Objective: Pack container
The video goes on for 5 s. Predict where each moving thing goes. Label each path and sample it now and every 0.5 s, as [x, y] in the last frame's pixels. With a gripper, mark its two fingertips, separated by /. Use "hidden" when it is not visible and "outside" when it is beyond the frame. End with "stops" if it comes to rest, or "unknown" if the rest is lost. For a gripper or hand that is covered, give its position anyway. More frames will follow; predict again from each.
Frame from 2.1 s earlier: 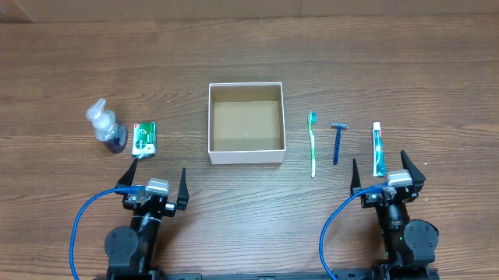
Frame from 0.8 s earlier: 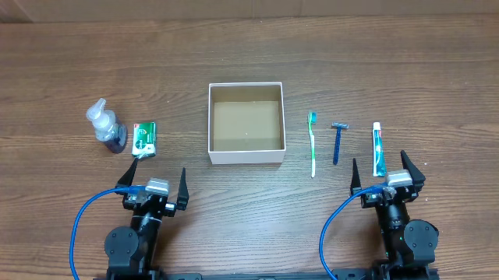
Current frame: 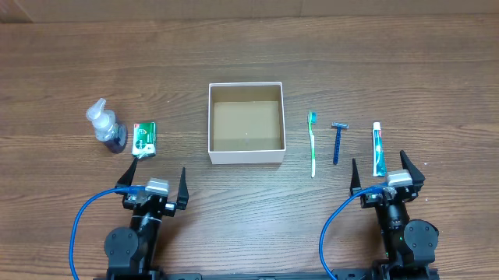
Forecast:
clear pump bottle: [108, 127] [108, 127] [108, 127] hidden [108, 127] [108, 127] [108, 127] [108, 127] [108, 127] [109, 126] [150, 100]
robot's left gripper: [139, 159]/[182, 169] [129, 162]/[173, 164] [110, 144]/[158, 138] [53, 129]/[103, 112] [70, 116]/[113, 108] [91, 127]/[128, 122] [96, 127]/[125, 123] [96, 124]/[124, 121] [99, 125]/[122, 122] [104, 125]/[116, 124] [122, 77]/[136, 77]
robot's right gripper: [354, 160]/[399, 153] [357, 161]/[397, 161] [352, 133]/[392, 136] stops

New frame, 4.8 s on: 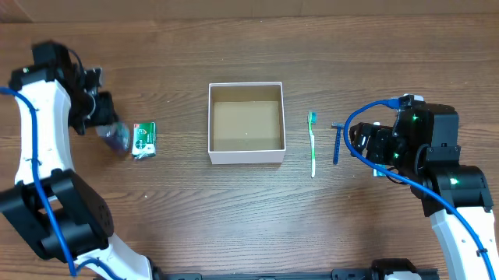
clear pump bottle: [109, 126] [197, 70] [261, 89] [266, 99] [270, 102] stops
green soap packet: [144, 140] [144, 140] [144, 140] [144, 140] [144, 140] [144, 140] [144, 140] [144, 140] [145, 136] [148, 117] [198, 87]
robot's left gripper: [103, 118]/[116, 116] [191, 60]/[205, 61] [254, 86]/[267, 87] [261, 97]/[272, 98] [242, 107]/[280, 110] [137, 85]/[184, 78] [124, 140]/[161, 130] [128, 148]/[162, 139] [142, 145]/[154, 142] [141, 137]/[154, 134] [211, 88]/[226, 90]

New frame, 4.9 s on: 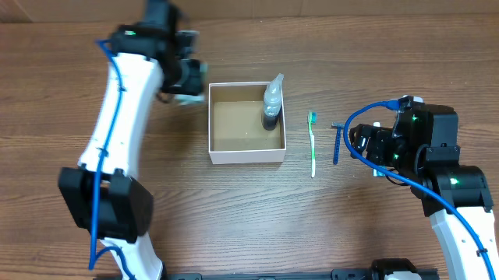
green soap packet: [191, 82] [224, 107] [242, 124] stops
toothpaste tube: [379, 150] [379, 150] [379, 150] [379, 150] [379, 150] [379, 150] [379, 150] [379, 150] [379, 149] [367, 124] [356, 100]
robot's left gripper: [192, 86]/[206, 87] [235, 108]/[248, 110] [212, 101]/[250, 106] [136, 77]/[186, 75] [88, 101]/[135, 88] [123, 139]/[161, 128] [128, 154]/[166, 143] stops
robot's right gripper: [352, 133]/[392, 138] [352, 133]/[392, 138] [352, 133]/[392, 138] [365, 128]/[407, 137] [377, 129]/[415, 140] [368, 136]/[404, 144] [363, 139]/[397, 147] [364, 142]/[394, 149] [374, 144]/[386, 146] [376, 147]/[377, 148] [347, 89]/[348, 89]

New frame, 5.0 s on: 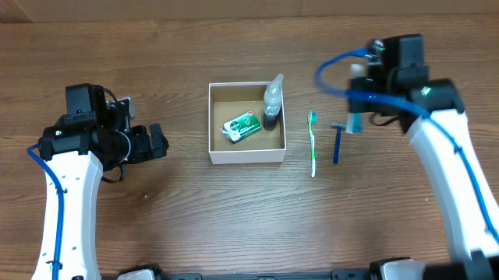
toothpaste tube: [356, 100] [320, 110] [284, 121] [260, 128] stops
blue razor: [338, 142] [338, 142] [338, 142] [338, 142] [338, 142] [338, 142] [338, 142] [339, 143] [343, 135] [345, 120] hidden
robot's right gripper: [347, 89]/[348, 89] [253, 106]/[254, 105] [240, 125]/[258, 105] [334, 68]/[373, 66] [333, 127]/[363, 131] [327, 142]/[356, 145] [329, 141]/[354, 146] [337, 144]/[346, 146] [341, 146]/[343, 146] [337, 96]/[338, 96] [257, 108]/[258, 107]

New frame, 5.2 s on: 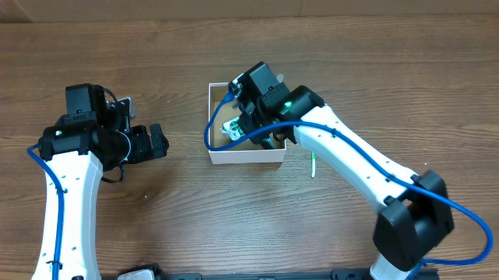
green toothbrush: [313, 144] [313, 144] [313, 144] [313, 144] [313, 144] [313, 144] [313, 144] [316, 145] [319, 133] [304, 89] [242, 121]
robot's right gripper: [250, 123]/[258, 116] [264, 98]/[287, 88] [331, 104]/[355, 106] [317, 140]/[338, 142] [308, 140]/[329, 141] [307, 144]/[327, 144] [309, 144]/[326, 145] [318, 144]/[321, 144] [324, 148]/[325, 148] [298, 95]/[298, 95] [248, 124]/[250, 122]

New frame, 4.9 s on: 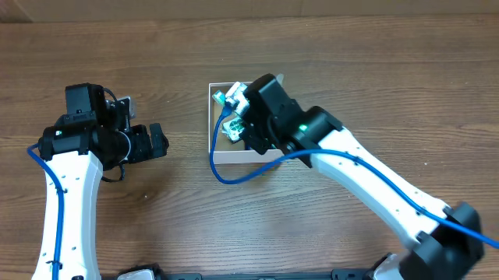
green toothbrush: [242, 119] [242, 128] [241, 138] [240, 145] stops
robot's left gripper: [129, 154]/[167, 143] [129, 154]/[167, 143] [129, 148]/[166, 138] [142, 121]/[182, 119] [130, 137]/[174, 136] [130, 187]/[176, 189] [134, 202]/[178, 203] stops
robot's right gripper: [250, 122]/[251, 121] [241, 131]/[258, 112] [336, 71]/[372, 73] [380, 83]/[420, 97] [390, 96]/[429, 112] [376, 178]/[410, 201] [374, 187]/[408, 210] [377, 165]/[417, 176] [357, 156]/[401, 149] [352, 159]/[394, 154] [352, 159]/[394, 154]

